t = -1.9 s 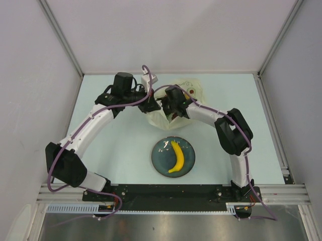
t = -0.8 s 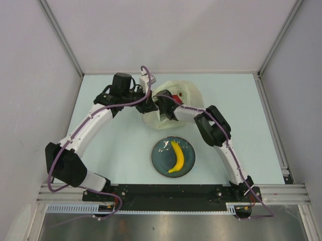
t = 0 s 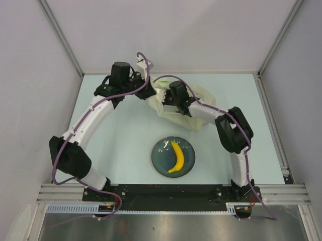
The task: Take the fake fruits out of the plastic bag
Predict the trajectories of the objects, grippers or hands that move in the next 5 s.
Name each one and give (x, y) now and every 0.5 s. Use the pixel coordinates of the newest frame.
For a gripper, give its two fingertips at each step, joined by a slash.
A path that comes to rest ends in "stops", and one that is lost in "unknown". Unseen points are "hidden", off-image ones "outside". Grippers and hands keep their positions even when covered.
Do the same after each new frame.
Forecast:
pale green plastic bag: (182, 104) (181, 104) (180, 104) (180, 106) (173, 105) (169, 106) (167, 107) (167, 107) (165, 108) (167, 108) (167, 107)
red dragon fruit: hidden hidden (184, 106) (180, 106) (176, 110) (171, 111) (167, 112) (167, 112) (166, 110) (168, 103) (165, 101)
robot's left gripper: (155, 92)/(155, 92) (156, 87)/(156, 87) (141, 90)/(141, 90) (155, 89)/(155, 89) (148, 80)/(148, 80) (146, 90)/(146, 90) (146, 89)/(146, 89) (146, 92)/(146, 92) (140, 92)/(140, 92) (143, 92)/(143, 92) (144, 88)/(144, 88)
robot's right gripper: (168, 95)/(168, 95) (176, 103)/(176, 103) (178, 98)/(178, 98) (167, 96)/(167, 96) (167, 99)/(167, 99) (165, 96)/(165, 96) (169, 104)/(169, 104) (159, 109)/(165, 101) (161, 106)/(162, 104) (165, 102)/(166, 100) (156, 93)/(157, 90)

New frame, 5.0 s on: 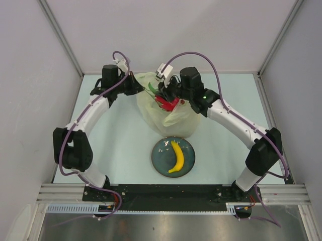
pale green plastic bag: (167, 107) (157, 96) (154, 99) (159, 101) (159, 102) (160, 103) (163, 106) (163, 97) (174, 100) (178, 103) (176, 104)
red dragon fruit: (165, 101) (155, 122) (160, 139) (160, 157) (162, 158) (164, 158) stops
bunch of dark red grapes: hidden hidden (163, 116) hidden (164, 115) (164, 115) (165, 115) hidden hidden (178, 108) (177, 108)
robot's left gripper: (144, 88)/(144, 88) (125, 70)/(125, 70) (124, 83)/(124, 83) (130, 91)/(130, 91) (130, 94)/(130, 94) (131, 95)/(131, 95) (133, 92)/(133, 92) (139, 76)/(139, 76) (159, 91)/(159, 91) (158, 112)/(158, 112) (155, 115)/(155, 115)
robot's right gripper: (156, 93)/(157, 90) (143, 115)/(144, 112) (149, 138)/(149, 134) (150, 161)/(148, 158) (162, 166)/(159, 164) (153, 148)/(142, 134) (141, 94)/(145, 88) (180, 89)/(184, 87) (211, 82)/(216, 80) (186, 91)/(188, 89) (168, 96)/(171, 94)

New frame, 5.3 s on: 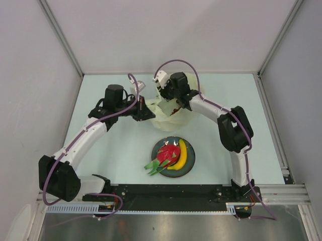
pale green plastic bag: (175, 104) (174, 106) (172, 108) (171, 109) (170, 109) (169, 107) (168, 100) (175, 89) (182, 106) (185, 100) (184, 102)
bunch of dark red grapes: (177, 109) (176, 110) (175, 111) (176, 110) (176, 110) (176, 110) hidden hidden (192, 106) hidden hidden
robot's left gripper: (155, 116)/(155, 116) (154, 115)/(154, 115) (153, 115)/(153, 115) (151, 115)/(151, 115) (150, 114)/(150, 114) (148, 109)/(148, 109) (142, 95)/(142, 95) (155, 84)/(155, 84) (154, 115)/(154, 115) (154, 111)/(154, 111) (154, 111)/(154, 111)
robot's right gripper: (163, 93)/(168, 87) (163, 101)/(163, 93) (161, 97)/(161, 97) (165, 83)/(165, 83) (162, 91)/(162, 90) (159, 101)/(159, 101) (187, 87)/(187, 87) (222, 64)/(222, 64) (204, 100)/(205, 98) (183, 110)/(183, 110) (186, 102)/(186, 101)

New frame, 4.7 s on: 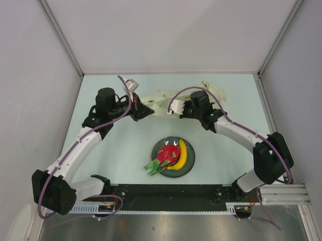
pale green plastic bag: (186, 100) (183, 103) (179, 102) (180, 101) (179, 101) (182, 102) (183, 99) (183, 95) (185, 96) (185, 98) (185, 99)
round yellow fruit: hidden hidden hidden hidden hidden (189, 94) (187, 109) (191, 148) (197, 155) hidden (191, 154)
robot's left gripper: (154, 111)/(154, 111) (154, 112)/(154, 112) (156, 114)/(156, 114) (156, 113)/(156, 113) (155, 114)/(155, 114) (152, 110)/(152, 110) (154, 102)/(154, 102) (154, 99)/(154, 99) (154, 101)/(154, 101) (153, 104)/(153, 104) (153, 104)/(153, 104)
robot's right gripper: (184, 107)/(184, 107) (185, 100)/(186, 95) (185, 101)/(184, 94) (189, 102)/(187, 98) (184, 95)/(184, 95) (184, 75)/(184, 75) (166, 93)/(166, 93) (180, 134)/(180, 134) (183, 153)/(183, 153) (180, 153)/(180, 153) (182, 161)/(182, 161)

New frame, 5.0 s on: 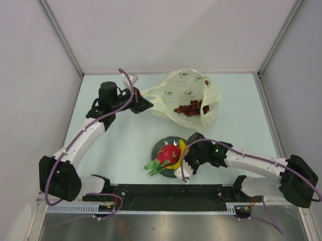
pale green plastic bag: (185, 99) (184, 99) (184, 99) (183, 99) (183, 104) (181, 112) (186, 111) (191, 109) (193, 107) stops
robot's left gripper: (153, 104)/(153, 104) (153, 104)/(153, 104) (153, 103)/(153, 103) (153, 103)/(153, 103) (154, 115)/(154, 115) (150, 132)/(150, 132) (154, 123)/(154, 123) (164, 117)/(164, 117) (165, 117)/(165, 117) (165, 117)/(165, 117) (167, 115)/(167, 115)
robot's right gripper: (182, 161)/(182, 161) (186, 170)/(184, 169) (190, 169)/(179, 161) (194, 157)/(188, 146) (174, 119)/(174, 113) (195, 113)/(197, 107) (198, 106)/(201, 102) (215, 112)/(218, 108) (210, 114)/(213, 109) (210, 109)/(211, 106) (204, 98)/(204, 98)

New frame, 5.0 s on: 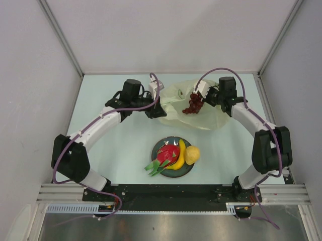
pale green plastic bag: (194, 105) (193, 107) (191, 115) (190, 115) (190, 113) (190, 112) stops
bunch of dark red grapes: (194, 103) (186, 106) (183, 120) (180, 137) (179, 157) (178, 162) stops
robot's right gripper: (204, 97)/(204, 97) (194, 95)/(194, 95) (190, 107)/(190, 107) (185, 125)/(185, 125) (182, 151)/(182, 151) (180, 157)/(180, 157) (182, 152)/(182, 152) (183, 151)/(183, 151) (184, 147)/(185, 147) (184, 149)/(186, 140) (188, 150)/(192, 134)

